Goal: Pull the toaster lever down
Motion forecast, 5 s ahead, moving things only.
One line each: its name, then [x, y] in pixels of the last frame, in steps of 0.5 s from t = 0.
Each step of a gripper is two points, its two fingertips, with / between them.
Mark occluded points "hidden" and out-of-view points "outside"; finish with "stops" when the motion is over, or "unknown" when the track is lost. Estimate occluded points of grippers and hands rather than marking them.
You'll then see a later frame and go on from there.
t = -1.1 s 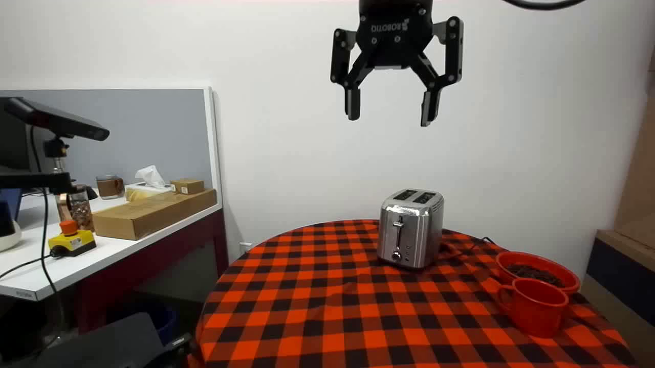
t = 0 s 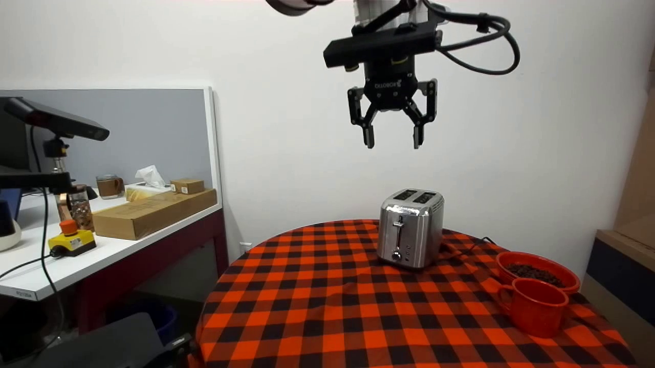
silver toaster lever: [398, 224] [398, 224] [398, 224] [398, 224] [398, 225] [398, 233] [397, 244] stops
gripper: [418, 147]/[374, 148] [404, 173]/[391, 174] [393, 195]/[393, 195] [395, 210]/[395, 210] [397, 219]/[396, 219] [399, 228]/[399, 228] [396, 244]/[396, 244] [396, 246]/[395, 246] [401, 231]/[379, 229] [415, 215]/[370, 208] [420, 196]/[366, 188]

